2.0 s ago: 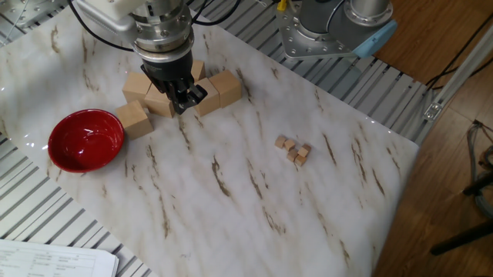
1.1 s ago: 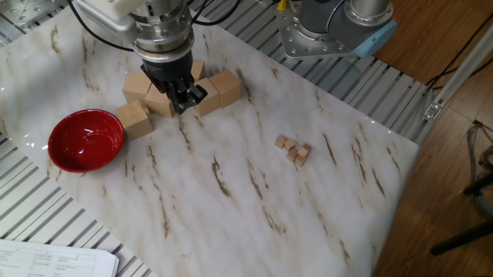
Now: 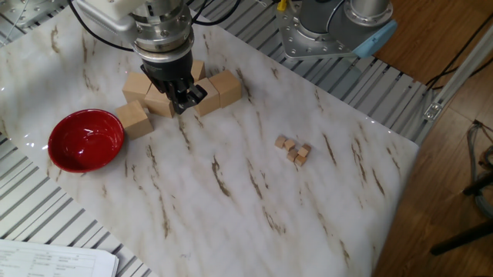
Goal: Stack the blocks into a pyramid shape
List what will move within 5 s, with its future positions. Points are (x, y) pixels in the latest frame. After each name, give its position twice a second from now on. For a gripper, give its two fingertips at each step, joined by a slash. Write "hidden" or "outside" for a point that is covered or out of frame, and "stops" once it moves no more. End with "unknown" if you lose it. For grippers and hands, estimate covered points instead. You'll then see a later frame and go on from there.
gripper: (175, 122)/(174, 122) (168, 147)/(167, 147) (173, 149)/(173, 148) (165, 154)/(165, 153) (141, 167)/(140, 167) (135, 171)/(135, 171) (163, 154)/(163, 154) (190, 132)/(189, 132) (205, 121)/(205, 121) (215, 122)/(215, 122) (231, 126)/(231, 125)

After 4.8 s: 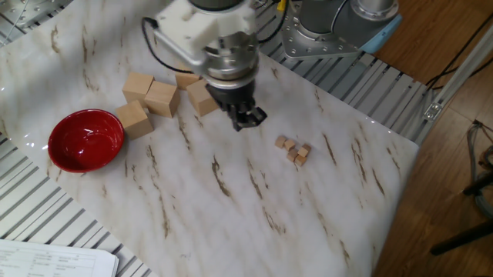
gripper: (242, 126)/(242, 126) (256, 129)/(256, 128) (265, 129)/(264, 129) (252, 125)/(252, 125) (238, 116)/(237, 116) (252, 109)/(251, 108) (256, 110)/(255, 110) (242, 101)/(241, 100) (239, 100)/(239, 100) (231, 118)/(231, 118) (228, 123)/(227, 123)

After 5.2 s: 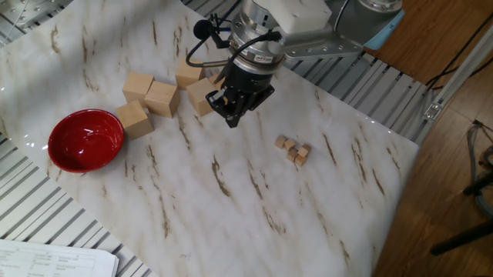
gripper: (232, 122)/(232, 123) (240, 121)/(240, 121) (247, 126)/(246, 126) (250, 127)/(249, 127) (255, 128)/(255, 129) (268, 125)/(268, 126) (270, 115)/(270, 115) (268, 124)/(267, 125) (275, 129)/(275, 129) (284, 127)/(284, 127) (287, 124)/(287, 124)

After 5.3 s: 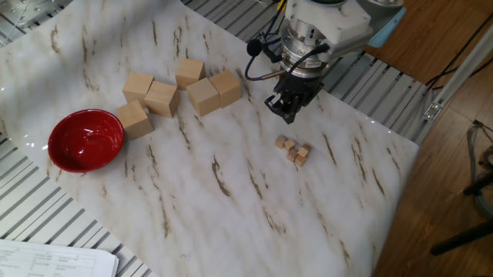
gripper: (290, 119)/(289, 119) (292, 113)/(291, 113) (287, 112)/(286, 113) (280, 125)/(280, 125) (283, 129)/(283, 129) (287, 129)/(287, 129) (290, 125)/(289, 125) (292, 125)/(290, 127) (298, 128)/(291, 132) (290, 131)/(282, 137) (285, 130)/(278, 138)

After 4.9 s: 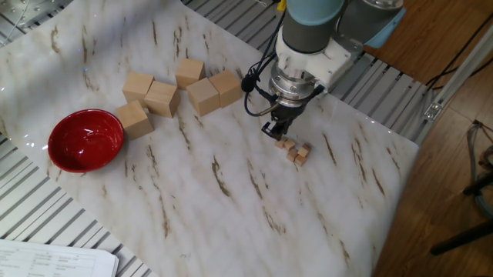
stack of white printed paper: (57, 262) (57, 262) (57, 262) (57, 262) (57, 262) (57, 262) (57, 262) (57, 262) (57, 262) (54, 258) (50, 252)
gripper: (285, 131)/(277, 138) (288, 131)/(281, 139) (287, 135)/(280, 143) (285, 139)/(278, 146) (282, 141)/(277, 147) (285, 143)/(279, 149) (283, 144)/(279, 148) (279, 145)/(277, 147) (275, 145)/(273, 146) (269, 144)/(268, 145) (274, 139)/(268, 144)

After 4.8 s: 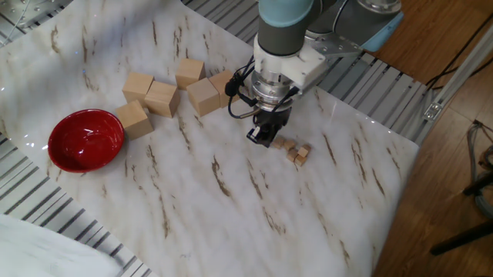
small wooden cube: (277, 142) (277, 142) (278, 143) (279, 143) (280, 142) (282, 142) (282, 141) (281, 141) (278, 141) (270, 140) (263, 140)
gripper: (270, 142)/(267, 145) (279, 130)/(265, 145) (284, 135)/(271, 150) (288, 134)/(275, 148) (291, 130)/(277, 143) (291, 132)/(279, 144) (287, 138)/(280, 144) (285, 140)/(280, 144) (281, 140)/(277, 143) (274, 140)/(270, 143) (267, 140)/(263, 143)

